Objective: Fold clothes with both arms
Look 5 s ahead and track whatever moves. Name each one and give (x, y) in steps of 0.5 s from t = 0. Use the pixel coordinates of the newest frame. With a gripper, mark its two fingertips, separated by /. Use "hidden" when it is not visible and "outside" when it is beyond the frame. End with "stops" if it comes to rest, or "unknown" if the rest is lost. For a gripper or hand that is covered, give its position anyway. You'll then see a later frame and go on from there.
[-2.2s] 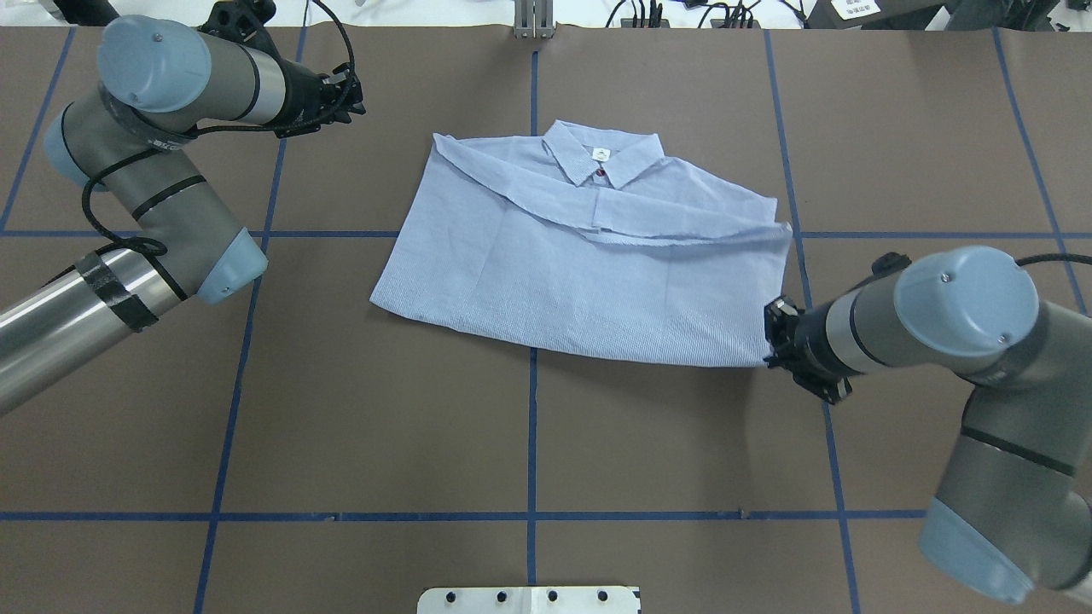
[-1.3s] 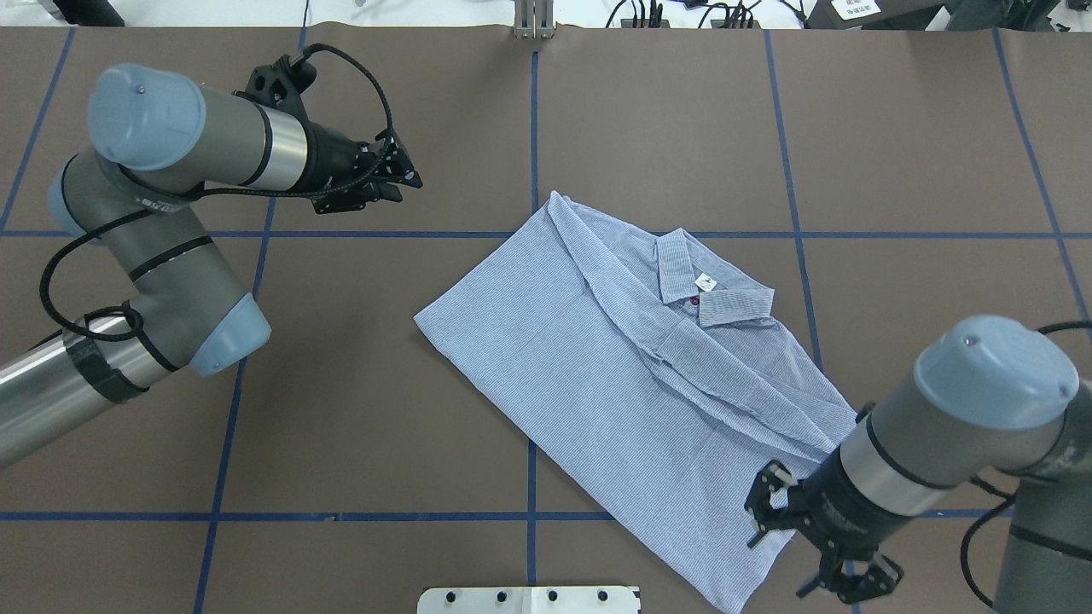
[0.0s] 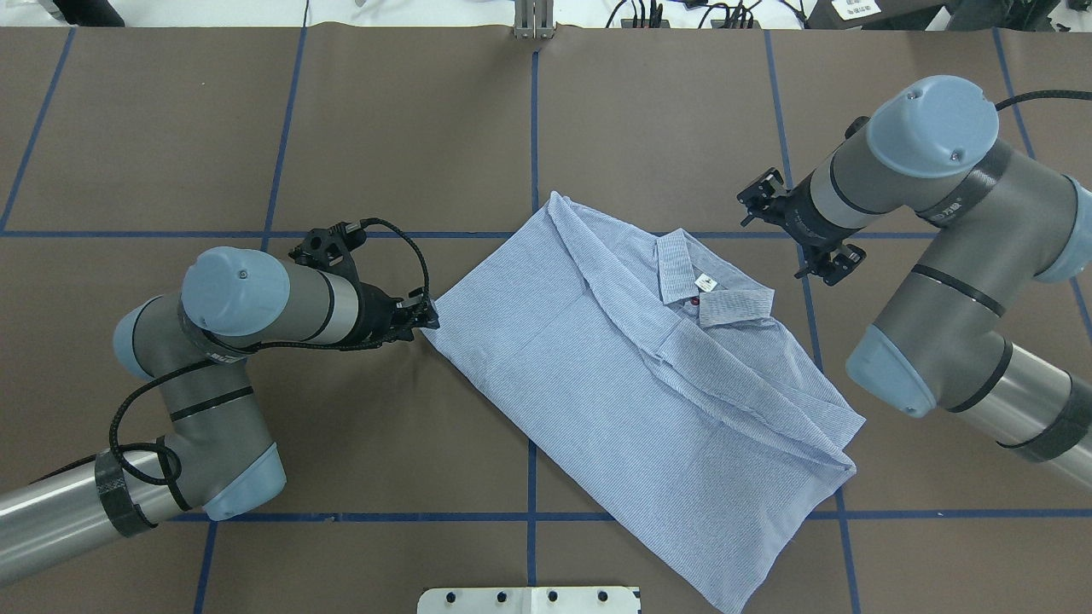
light blue striped shirt: (647, 387) (644, 387) (638, 386) (574, 339) (546, 292) stops
robot's left gripper: (411, 333)/(436, 321) (419, 333)/(434, 327) (415, 297)/(415, 297) (408, 174)/(408, 174) (429, 106)/(430, 106) (403, 77)/(427, 72) (326, 121)/(351, 115) (267, 145)/(293, 138) (256, 153)/(282, 146) stops
robot's right gripper: (748, 224)/(797, 270) (750, 222)/(799, 268) (754, 222)/(803, 268) (753, 221)/(801, 267) (730, 208)/(779, 255) (646, 236)/(699, 276) (580, 322)/(642, 347) (562, 400)/(628, 393) (582, 431)/(642, 405) (632, 418)/(689, 388) (685, 410)/(744, 380)

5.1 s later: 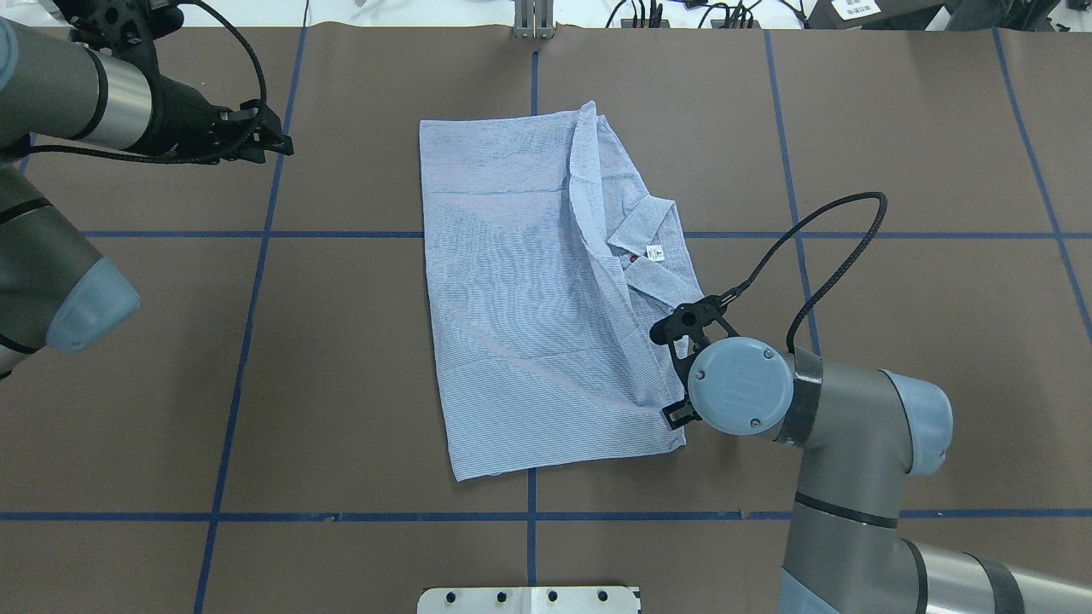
robot's left gripper: (264, 156)/(290, 148) (266, 154)/(293, 146) (260, 155)/(286, 147) (230, 159)/(256, 151) (226, 158)/(252, 151) (226, 157)/(252, 149) (229, 157)/(255, 149) (228, 154)/(256, 145) (226, 155)/(254, 146) (231, 153)/(259, 145) (239, 141)/(267, 132)
robot's right gripper: (689, 410)/(748, 380) (733, 416)/(795, 389) (654, 376)/(715, 351) (595, 344)/(654, 318) (568, 319)/(626, 294) (588, 320)/(643, 293) (666, 296)/(719, 263) (712, 284)/(768, 250) (661, 251)/(719, 222) (642, 215)/(698, 192) (700, 173)/(756, 148)

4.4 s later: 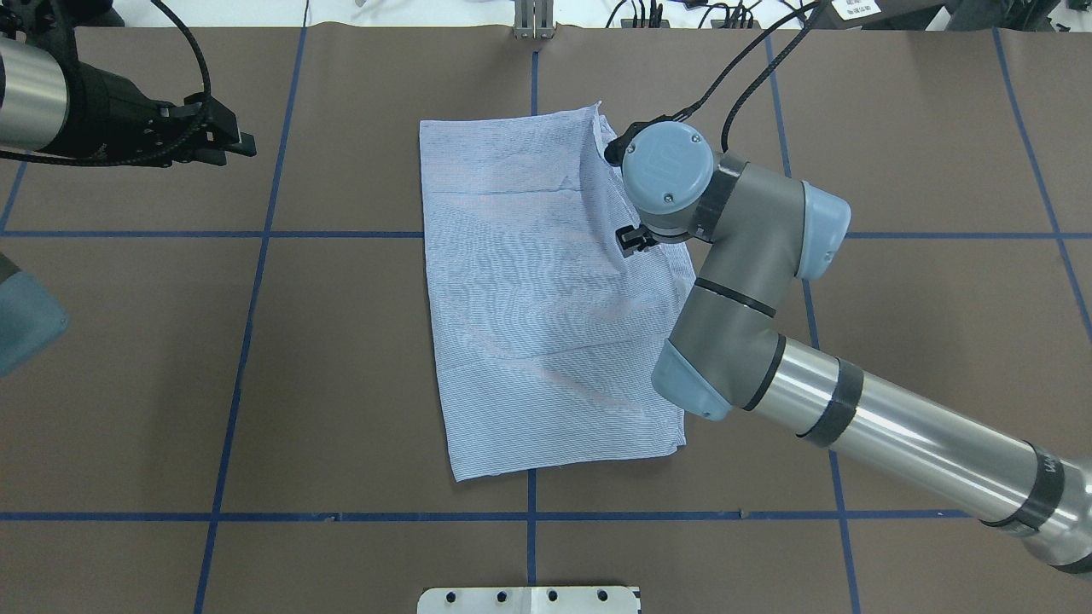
robot's left gripper: (228, 155)/(256, 147) (238, 143)/(265, 135) (237, 135)/(265, 127) (231, 129)/(259, 120) (229, 130)/(257, 120) (230, 128)/(259, 119) (231, 128)/(260, 119) (236, 127)/(264, 118) (238, 129)/(266, 119) (239, 133)/(268, 124) (257, 162)/(290, 153)
robot's right gripper: (636, 229)/(693, 205) (682, 185)/(738, 160) (690, 143)/(747, 118) (622, 130)/(681, 110) (607, 155)/(664, 136) (629, 182)/(683, 163) (671, 179)/(726, 160) (694, 189)/(754, 184) (700, 229)/(759, 259) (678, 293)/(721, 344) (664, 349)/(699, 403)

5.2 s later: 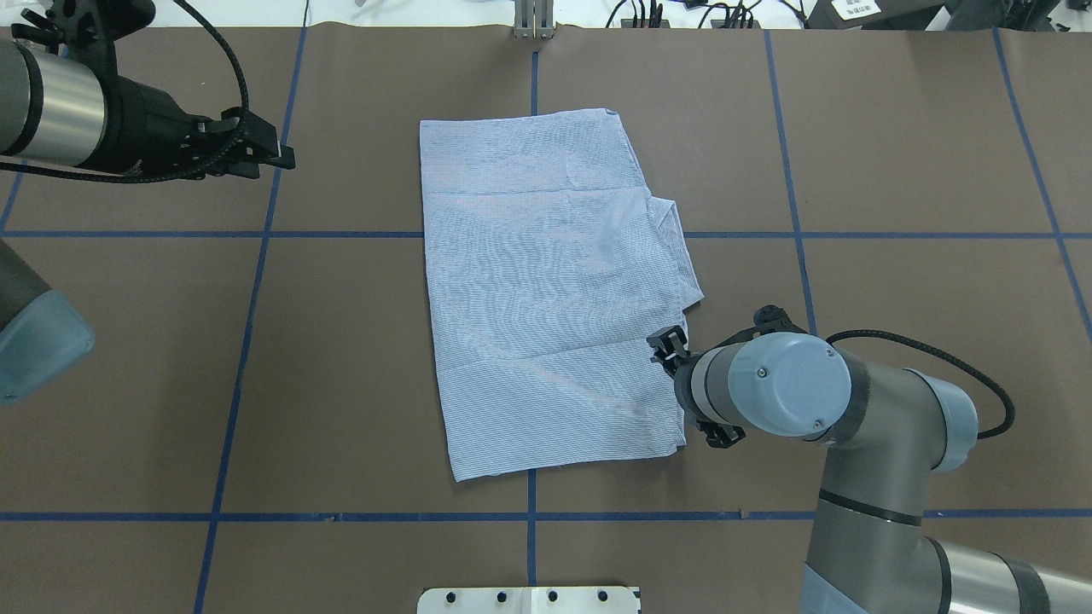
light blue striped shirt: (551, 293) (551, 293) (551, 293) (551, 293) (551, 293) (551, 293) (557, 304) (561, 318) stops
robot's left gripper: (259, 169)/(292, 160) (259, 174)/(292, 165) (259, 173)/(292, 164) (258, 171)/(292, 161) (255, 167)/(288, 158) (273, 192)/(306, 181) (386, 311)/(417, 291) (437, 420)/(467, 399) (432, 444)/(463, 423) (431, 458)/(462, 437) (431, 458)/(462, 438)
robot's right gripper: (657, 361)/(691, 417) (638, 399)/(670, 455) (641, 409)/(674, 465) (652, 411)/(683, 462) (652, 418)/(667, 444) (654, 421)/(655, 423) (656, 451)/(657, 452) (660, 467)/(661, 469) (664, 465)/(666, 469) (660, 435)/(685, 476) (652, 436)/(690, 496)

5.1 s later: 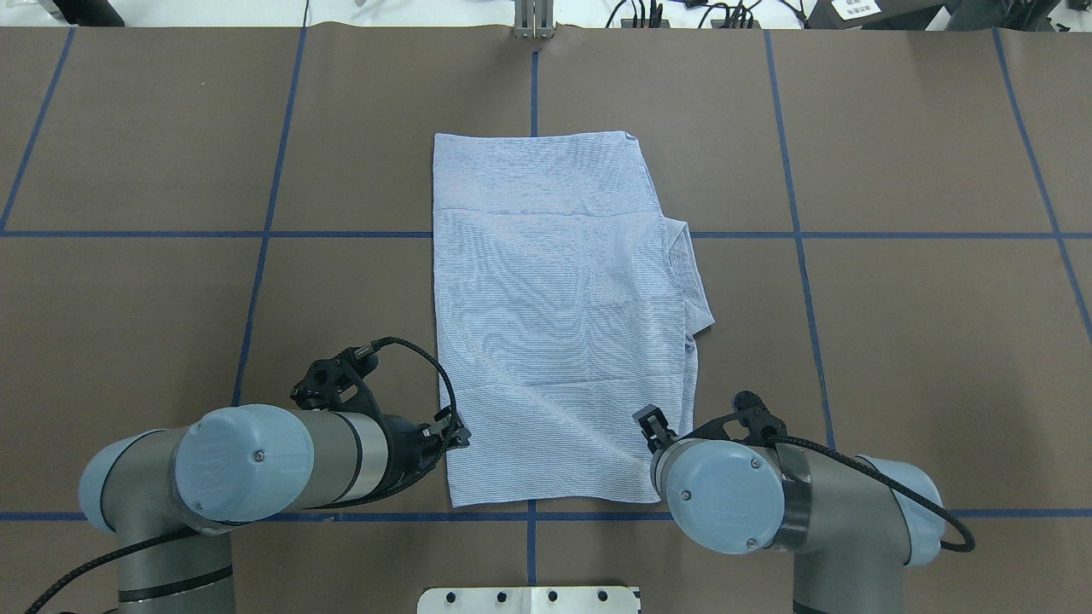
robot's right gripper: (651, 438)/(689, 498) (651, 447)/(689, 506) (666, 418)/(704, 475) (662, 433)/(701, 489) (661, 442)/(700, 497) (663, 445)/(698, 494) (663, 447)/(691, 487) (666, 449)/(688, 479) (680, 462)/(681, 463) (683, 463)/(684, 463) (690, 463)/(690, 464)

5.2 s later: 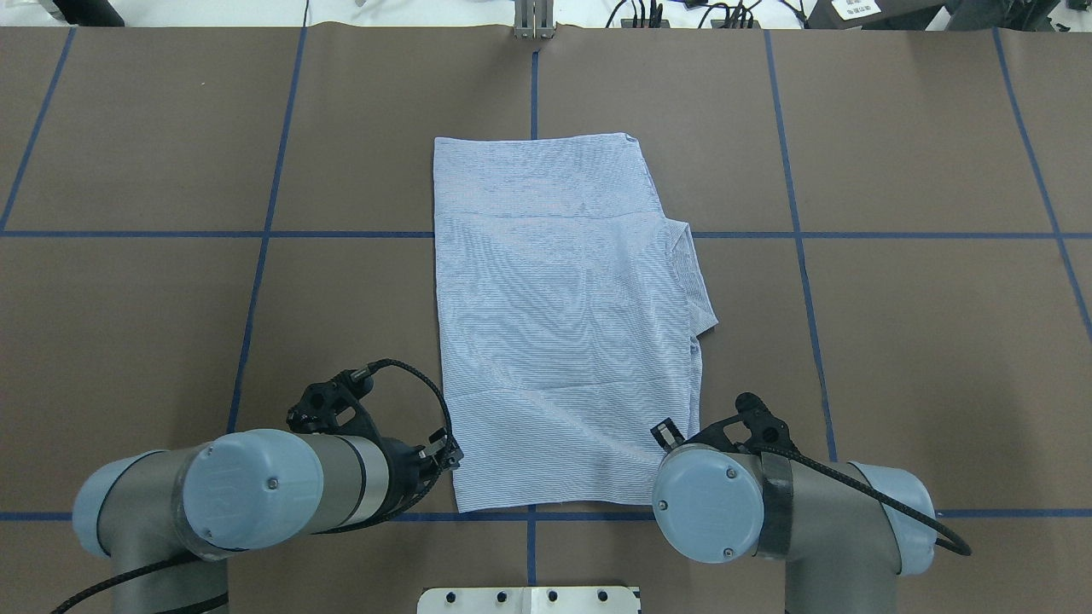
light blue striped shirt: (565, 324) (565, 324) (565, 324) (565, 324) (565, 324) (565, 324) (566, 325) (568, 299) (562, 267) (556, 245) (553, 237)
robot's left gripper: (424, 489)/(454, 469) (433, 519)/(461, 501) (441, 518)/(468, 501) (444, 515)/(471, 498) (449, 509)/(475, 492) (462, 502)/(473, 495) (477, 488)/(478, 488) (466, 402)/(467, 402) (433, 298)/(434, 297) (431, 221)/(431, 220) (441, 163)/(441, 163)
robot's right gripper: (690, 464)/(690, 464) (686, 464)/(686, 464) (685, 464)/(685, 465) (686, 464)/(686, 465) (689, 465)/(689, 465) (689, 465)/(689, 465) (692, 459)/(692, 459) (701, 392)/(701, 392) (680, 293)/(680, 294) (657, 203)/(657, 203) (642, 148)/(642, 148)

